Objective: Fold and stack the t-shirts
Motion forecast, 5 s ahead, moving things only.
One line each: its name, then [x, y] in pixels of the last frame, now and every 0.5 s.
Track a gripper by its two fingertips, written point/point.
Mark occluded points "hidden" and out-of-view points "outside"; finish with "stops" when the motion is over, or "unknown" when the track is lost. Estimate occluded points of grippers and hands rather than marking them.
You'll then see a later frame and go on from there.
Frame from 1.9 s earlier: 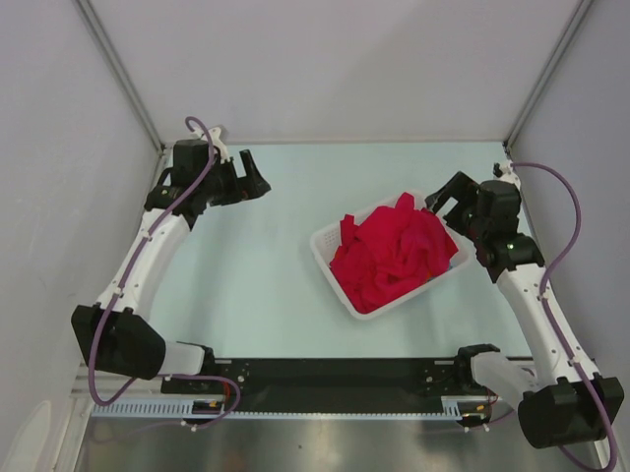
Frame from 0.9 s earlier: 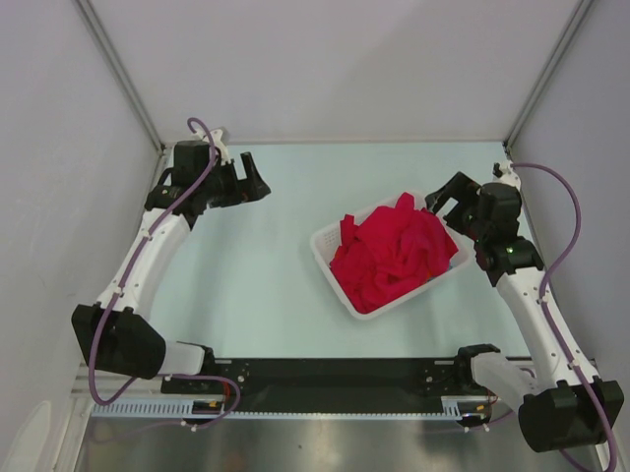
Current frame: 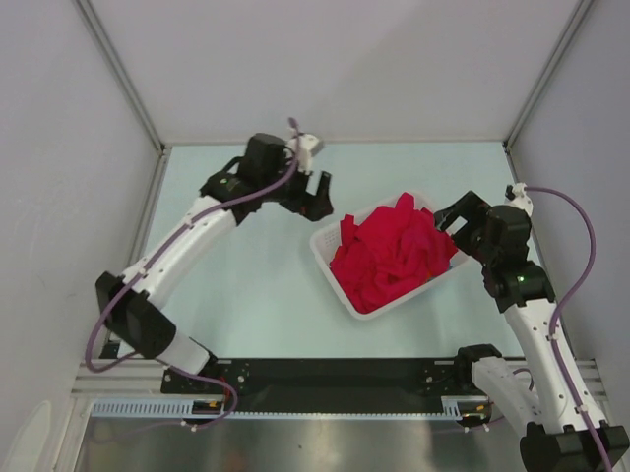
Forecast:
white plastic laundry basket: [391, 256] [391, 256] [390, 255] [388, 254] [381, 252] [373, 250] [322, 225] [267, 203] [229, 193] [204, 180] [201, 181]
crimson t-shirt: [394, 252] [394, 252] [393, 252] [392, 251] [386, 249] [380, 246] [327, 222] [271, 200] [234, 190] [209, 178] [206, 179]
robot's left gripper: [305, 195]/[332, 210] [344, 195]/[361, 214] [351, 208]/[364, 223] [357, 215]/[362, 221] [355, 218]/[357, 219] [335, 227]/[337, 228] [313, 225]/[316, 226] [218, 202]/[221, 202] [178, 196]/[182, 196] [165, 179]/[168, 179] [132, 169]/[164, 171]
robot's right gripper: [437, 214]/[463, 233] [440, 219]/[466, 239] [445, 228]/[473, 248] [449, 234]/[477, 254] [449, 237]/[476, 258] [417, 237]/[446, 251] [425, 228]/[454, 243] [423, 219]/[453, 235] [416, 218]/[445, 233] [416, 201]/[445, 214] [402, 194]/[434, 204]

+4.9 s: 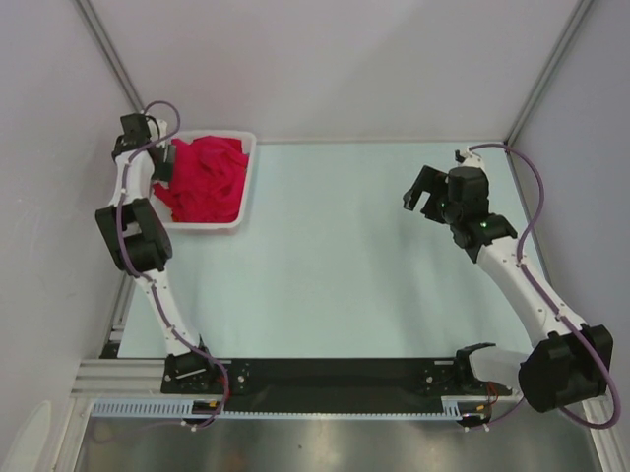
white plastic laundry basket: [201, 181] [201, 181] [201, 181] [201, 181] [201, 181] [196, 178] [184, 174] stops
crimson t-shirt: [206, 179] [206, 179] [206, 179] [206, 179] [206, 179] [201, 176] [190, 172] stops
robot's left gripper: [137, 176]/[165, 180] [146, 134]/[180, 123] [210, 171]/[241, 167] [238, 176]/[258, 176] [238, 172]/[255, 173] [242, 181]/[247, 181] [227, 176]/[231, 177] [205, 149]/[234, 148] [175, 176]/[212, 168] [186, 154]/[218, 143] [175, 151]/[199, 138]
robot's right gripper: [406, 196]/[437, 207] [399, 188]/[431, 197] [393, 186]/[423, 194] [390, 183]/[419, 194] [390, 171]/[419, 183] [393, 184]/[423, 197] [397, 184]/[427, 197] [393, 194]/[424, 203] [395, 204]/[425, 211] [396, 191]/[425, 200] [392, 188]/[420, 198]

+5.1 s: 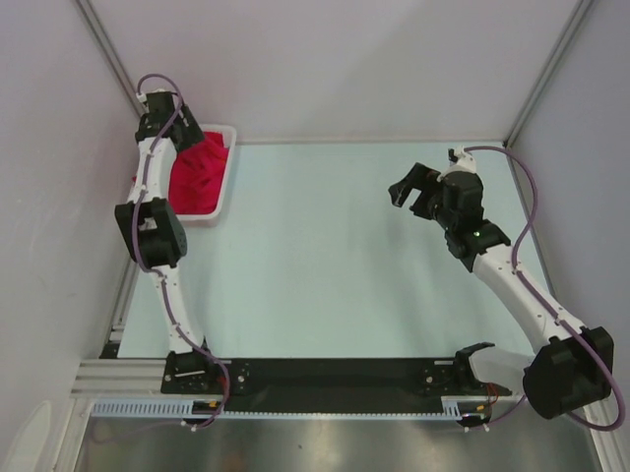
crimson t-shirt: [187, 171] [187, 171] [188, 170] [196, 157] [236, 95] [311, 250] [333, 270] [342, 242] [349, 219] [349, 226] [349, 226]
robot's left gripper: [175, 152]/[199, 140] [181, 155]/[199, 146] [192, 146]/[194, 145] [195, 129]/[195, 129] [178, 3]/[178, 3] [316, 109]/[316, 109] [364, 172]/[364, 172] [351, 195]/[351, 195] [338, 210]/[338, 210] [338, 228]/[338, 228] [338, 227]/[338, 227]
robot's right gripper: [391, 188]/[420, 198] [392, 186]/[420, 196] [399, 184]/[428, 193] [411, 179]/[442, 190] [433, 187]/[464, 201] [462, 201]/[494, 222] [459, 215]/[491, 235] [452, 220]/[484, 240] [448, 220]/[479, 239] [425, 220]/[456, 235] [421, 220]/[452, 233]

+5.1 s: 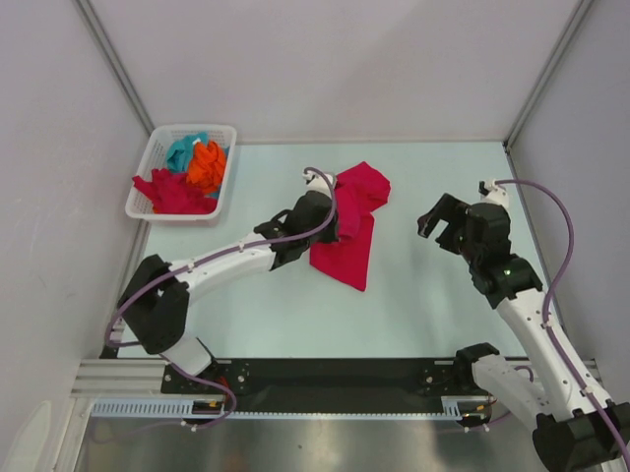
crimson t-shirt: [349, 226] [344, 230] [341, 233] [341, 233] [341, 233] [341, 234] [342, 235] [329, 236] [322, 241] [329, 250] [329, 250]
robot's left gripper: [338, 226]/[338, 226] [308, 229]/[325, 231] [255, 211]/[283, 203] [282, 241]/[309, 236] [324, 194]/[347, 197] [328, 209]/[347, 214] [333, 212]/[345, 217] [324, 205]/[324, 205] [267, 220]/[275, 218] [259, 255]/[283, 249] [273, 243]/[290, 236]
robot's right gripper: [420, 219]/[451, 232] [383, 226]/[412, 231] [342, 187]/[369, 185] [345, 194]/[345, 194] [354, 195]/[354, 195] [357, 195]/[357, 195] [356, 195]/[356, 195] [349, 197]/[349, 197] [355, 182]/[355, 182] [375, 227]/[375, 227] [375, 226]/[375, 226]

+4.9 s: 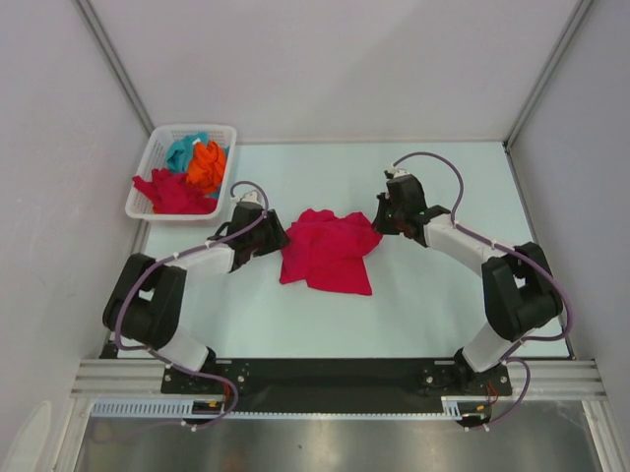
crimson t-shirt: [329, 250] [330, 250] [320, 235] [312, 187] [351, 267] [354, 272] [354, 272] [354, 272] [354, 272] [358, 267] [377, 254]
robot's left gripper: [273, 245]/[289, 239] [284, 239]/[290, 236] [285, 195]/[285, 195] [267, 29]/[267, 29] [404, 198]/[404, 198] [308, 163]/[340, 167] [222, 255]/[249, 242] [226, 256]/[252, 243] [227, 257]/[252, 244] [231, 267]/[253, 250] [247, 264]/[264, 247]
robot's right gripper: [375, 226]/[375, 226] [378, 224]/[378, 224] [372, 232]/[372, 232] [338, 204]/[338, 204] [444, 252]/[444, 252] [383, 234]/[415, 232] [335, 329]/[353, 314] [345, 320]/[360, 310] [343, 319]/[353, 312] [361, 292]/[361, 292] [457, 201]/[457, 201]

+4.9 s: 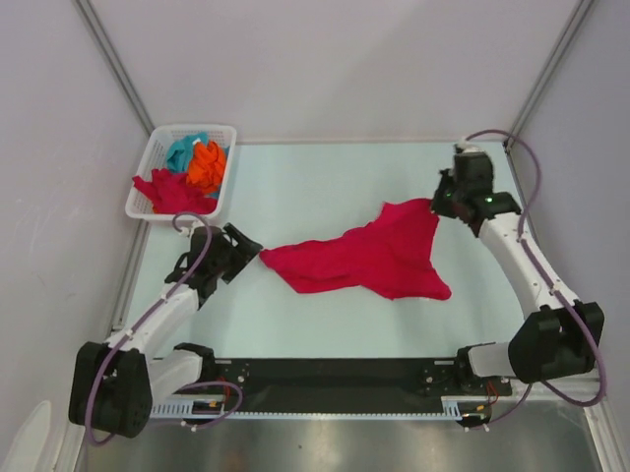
crimson t-shirt: [372, 255] [394, 253] [406, 255] [408, 256] [396, 251] [355, 250] [328, 250] stops
robot's left gripper: [243, 264]/[260, 246] [261, 261]/[280, 244] [283, 270]/[300, 257] [307, 260]/[311, 257] [280, 184]/[280, 184] [259, 221]/[259, 221] [265, 286]/[295, 284] [252, 293]/[270, 280] [255, 288]/[267, 274] [257, 296]/[267, 282] [263, 293]/[271, 282]
robot's right gripper: [432, 205]/[432, 205] [496, 202]/[496, 202] [514, 214]/[514, 214] [504, 210]/[504, 210] [501, 191]/[501, 191] [481, 181]/[481, 181] [465, 227]/[465, 227] stops

